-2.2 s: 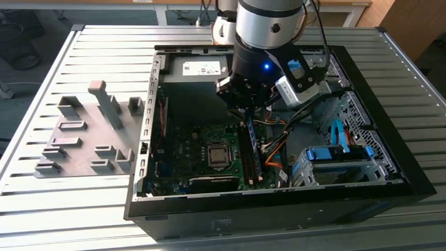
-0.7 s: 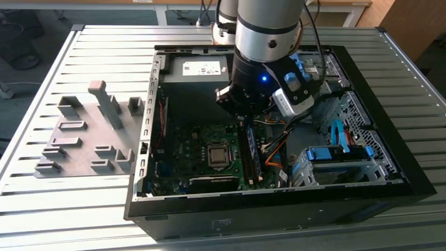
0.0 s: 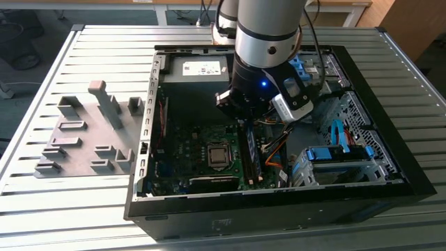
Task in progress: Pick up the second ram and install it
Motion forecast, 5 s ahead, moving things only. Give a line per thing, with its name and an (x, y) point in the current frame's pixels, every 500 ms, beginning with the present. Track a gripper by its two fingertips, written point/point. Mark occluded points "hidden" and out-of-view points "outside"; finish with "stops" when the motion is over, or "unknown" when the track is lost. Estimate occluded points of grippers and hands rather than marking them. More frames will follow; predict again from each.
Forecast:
gripper: (246, 136)/(244, 136) (246, 139)/(244, 139) (245, 142)/(243, 142) (245, 143)/(243, 143) (245, 143)/(243, 143) (245, 143)/(243, 143) (245, 144)/(243, 144) (245, 147)/(243, 147) (244, 149)/(243, 149) (244, 151)/(242, 151) (244, 152)/(242, 152)

